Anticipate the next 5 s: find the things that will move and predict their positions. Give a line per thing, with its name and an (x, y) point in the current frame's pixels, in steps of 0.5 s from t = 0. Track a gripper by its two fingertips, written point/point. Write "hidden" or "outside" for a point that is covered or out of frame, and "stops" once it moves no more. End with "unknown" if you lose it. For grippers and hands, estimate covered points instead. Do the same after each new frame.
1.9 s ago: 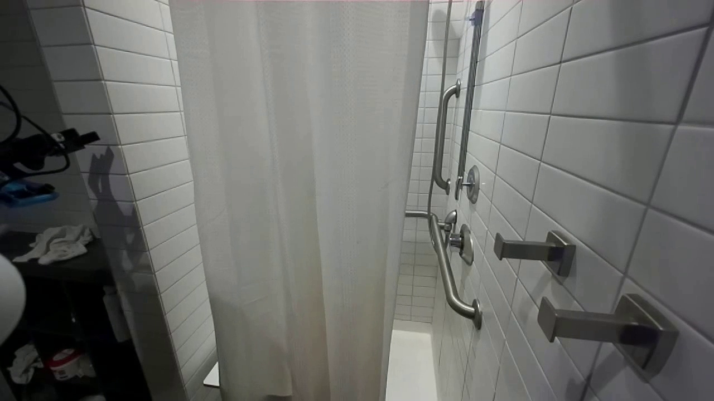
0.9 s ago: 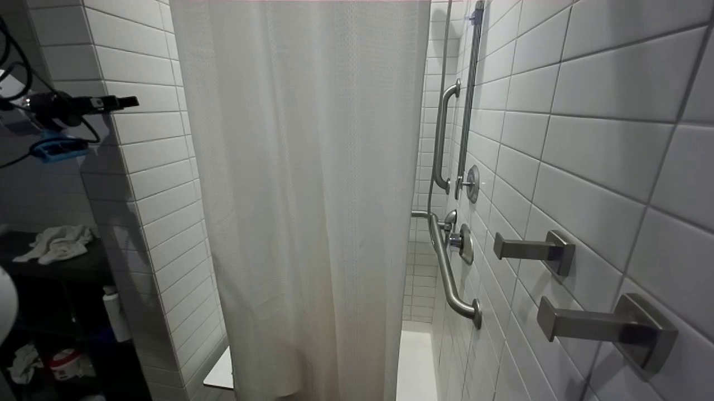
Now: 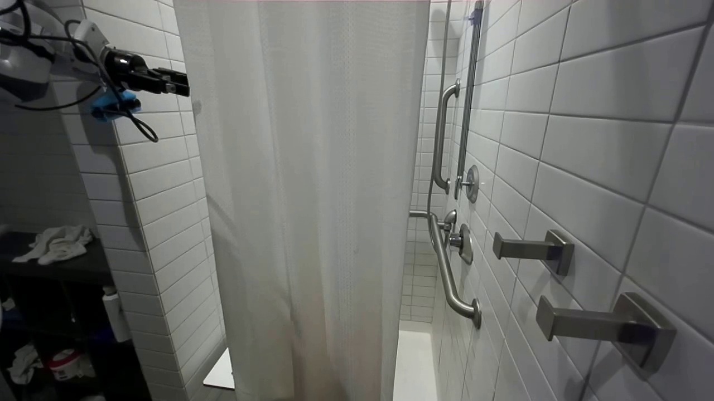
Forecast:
gripper: (190, 92)/(204, 87) (210, 95)/(219, 87) (212, 92)/(217, 83) (230, 88)/(230, 79) (241, 90)/(237, 85) (232, 99)/(225, 100) (226, 102)/(217, 104) (204, 99)/(194, 104) (199, 98)/(189, 103) (251, 109)/(233, 111) (273, 144)/(255, 137)

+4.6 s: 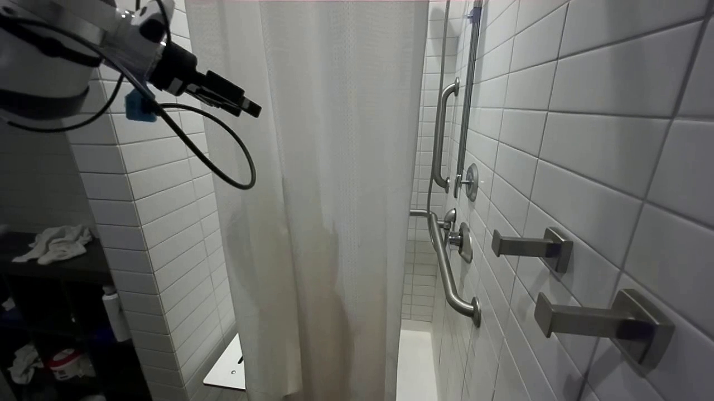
gripper: (261, 114)/(243, 115) (270, 149)/(251, 139) (239, 151)/(230, 131) (237, 153)/(240, 133) (208, 151)/(223, 134) (221, 141)/(241, 124) (219, 140)/(239, 125) (233, 124)/(253, 107) (235, 127)/(255, 111) (224, 136)/(243, 125) (232, 138)/(240, 135)

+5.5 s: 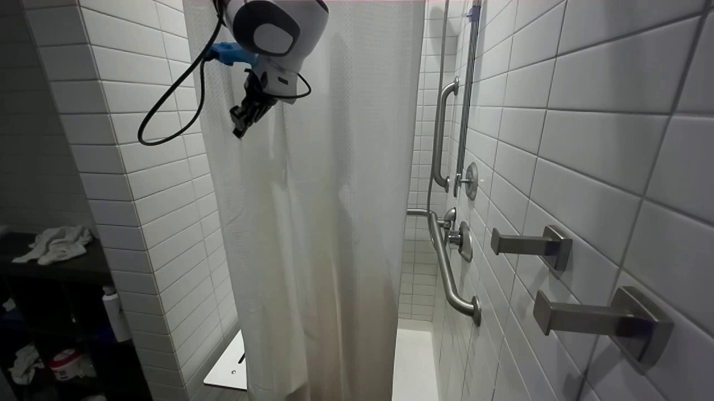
white shower curtain: (312, 192) (308, 192) (302, 192) (294, 192) (289, 192) (284, 192) (279, 192) (274, 192) (268, 192) (263, 192) (261, 192)
gripper: (236, 138)/(236, 138) (224, 139)/(225, 139) (216, 137)/(216, 137) (199, 134)/(199, 134) (193, 133)/(193, 133) (181, 133)/(181, 132) (171, 129)/(171, 129) (172, 128)/(172, 128) (164, 127)/(164, 127) (154, 126)/(154, 126) (152, 126)/(152, 126)

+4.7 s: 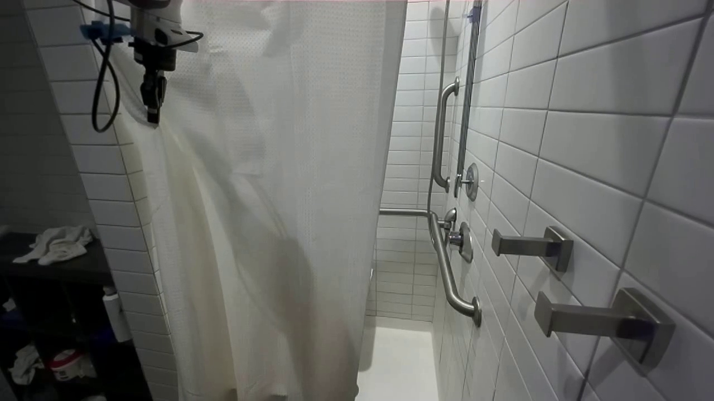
white shower curtain: (262, 192) (261, 192) (255, 192) (252, 192) (248, 192) (242, 192) (231, 192) (239, 192) (252, 192) stops
gripper: (153, 125)/(153, 125) (151, 127)/(151, 127) (144, 129)/(144, 129) (143, 130)/(143, 130) (139, 130)/(140, 130) (137, 129)/(137, 129) (140, 130)/(141, 128) (155, 127)/(159, 122) (201, 129)/(209, 120) (229, 150)/(244, 139) (230, 165)/(248, 152)

